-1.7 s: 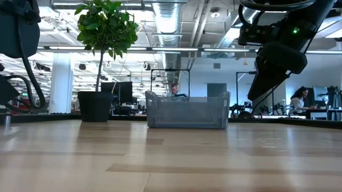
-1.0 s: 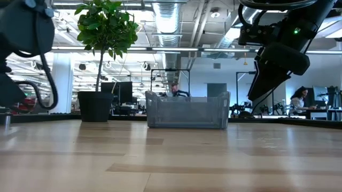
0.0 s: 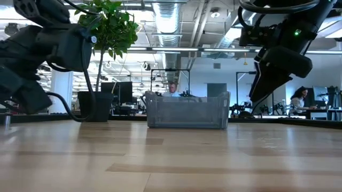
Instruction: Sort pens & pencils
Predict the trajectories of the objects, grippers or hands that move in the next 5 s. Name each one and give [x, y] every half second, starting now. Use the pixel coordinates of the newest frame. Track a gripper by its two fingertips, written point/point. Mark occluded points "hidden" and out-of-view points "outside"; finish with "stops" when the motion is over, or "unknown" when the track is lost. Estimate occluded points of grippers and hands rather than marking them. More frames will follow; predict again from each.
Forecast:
orange pencil: hidden hidden [52, 130] [65, 131] [81, 131] [98, 132] [110, 132] [109, 132] stops
translucent grey plastic bin: [188, 111] [188, 111] [188, 111] [188, 111] [190, 111] [193, 111] [196, 111] stops
robot's left gripper: outside outside [108, 126]/[108, 126] [111, 141]/[111, 141] [147, 138]/[147, 138] [163, 135]/[163, 135] [162, 133]/[162, 133] [164, 131]/[165, 129] [112, 108]/[109, 104] [79, 113]/[72, 114] [65, 127]/[58, 129]
robot's right gripper: [251, 100]/[250, 97] [249, 101]/[248, 97] [251, 102]/[250, 98] [246, 100]/[246, 97] [233, 92]/[234, 92] [223, 79]/[222, 82] [222, 76]/[221, 80] [224, 78]/[222, 81] [219, 77]/[218, 80] [194, 99]/[193, 102] [169, 127]/[169, 130]

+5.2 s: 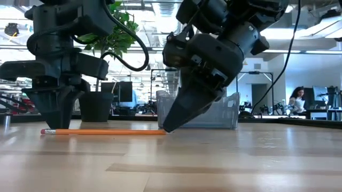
orange pencil: [107, 132] [107, 132] [102, 134] [102, 134] [102, 134] [102, 134] [102, 134] [105, 133] [109, 133] [112, 132] [114, 132]
robot's left gripper: [64, 131]/[57, 133] [67, 132]/[61, 132] [85, 111]/[77, 100] [69, 128]/[62, 124] [70, 128]/[62, 124] [68, 128]/[60, 124] [68, 128]/[59, 124] [63, 129]/[54, 125] [60, 130]/[50, 126] [58, 131]/[48, 127] [76, 129]/[69, 127]
robot's right gripper: [166, 126]/[166, 129] [168, 129]/[169, 131] [169, 130]/[170, 132] [171, 132]/[170, 131] [165, 118]/[162, 118] [162, 118]/[161, 116] [166, 143]/[164, 140] [172, 147]/[171, 146] [175, 148]/[174, 147] [177, 148]/[176, 148] [177, 148]/[176, 148]

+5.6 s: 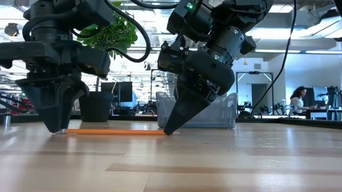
orange pencil: [116, 132] [118, 132] [119, 131] [120, 131] [120, 131] [122, 132] [125, 132] [129, 132] [135, 132] [140, 132] [144, 132]
robot's left gripper: [61, 132]/[53, 132] [63, 132]/[55, 133] [60, 136]/[59, 136] [66, 136]/[64, 136] [71, 135]/[69, 135] [73, 134]/[71, 135] [78, 133]/[77, 134] [79, 133]/[77, 133] [82, 132]/[82, 132] [83, 137]/[83, 137] [76, 140]/[76, 140]
robot's right gripper: [177, 149]/[177, 148] [176, 148]/[176, 148] [175, 148]/[175, 148] [173, 146]/[173, 146] [168, 144]/[168, 144] [170, 145]/[170, 145] [172, 147]/[171, 146] [173, 147]/[173, 147] [177, 148]/[176, 148] [176, 145]/[175, 145] [190, 140]/[189, 140]

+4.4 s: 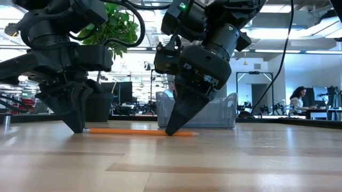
orange pencil: [139, 132] [144, 132] [145, 132] [150, 132] [152, 132] [153, 132] [155, 131] [156, 130] [158, 130] [160, 131] [166, 107]
robot's left gripper: [79, 138]/[79, 138] [79, 139]/[79, 139] [70, 144]/[70, 144] [74, 148]/[74, 148] [75, 148]/[75, 148] [76, 148]/[76, 148] [78, 148]/[78, 148] [83, 147]/[83, 147] [88, 145]/[88, 145] [88, 137]/[86, 137] [75, 108]/[72, 107]
robot's right gripper: [176, 145]/[175, 145] [182, 141]/[181, 141] [204, 143]/[203, 142] [209, 139]/[208, 139] [226, 140]/[221, 139] [225, 141]/[220, 140] [224, 141]/[220, 140] [221, 146]/[216, 146] [217, 151]/[216, 150] [214, 145]/[213, 144] [208, 136]/[208, 136]

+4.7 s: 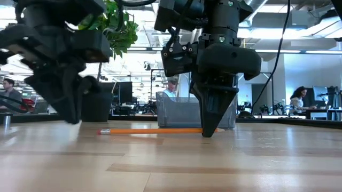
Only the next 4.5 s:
orange pencil: [161, 131] [170, 90] [178, 50] [189, 20] [196, 21] [197, 30] [188, 33] [177, 34] [176, 35] [173, 38]
robot's left gripper: [75, 124]/[72, 123] [71, 107]/[68, 106] [103, 97]/[102, 97] [140, 67]/[139, 67] [168, 43]/[169, 43] [173, 37]/[173, 36] [174, 36]/[176, 30] [174, 31]/[176, 26] [177, 22]/[177, 21] [176, 29]/[176, 28]
robot's right gripper: [211, 140]/[210, 140] [205, 128]/[205, 127] [193, 63]/[193, 64] [215, 36]/[216, 36] [208, 38]/[209, 38] [205, 48]/[205, 49] [187, 61]/[187, 62] [179, 57]/[179, 58] stops

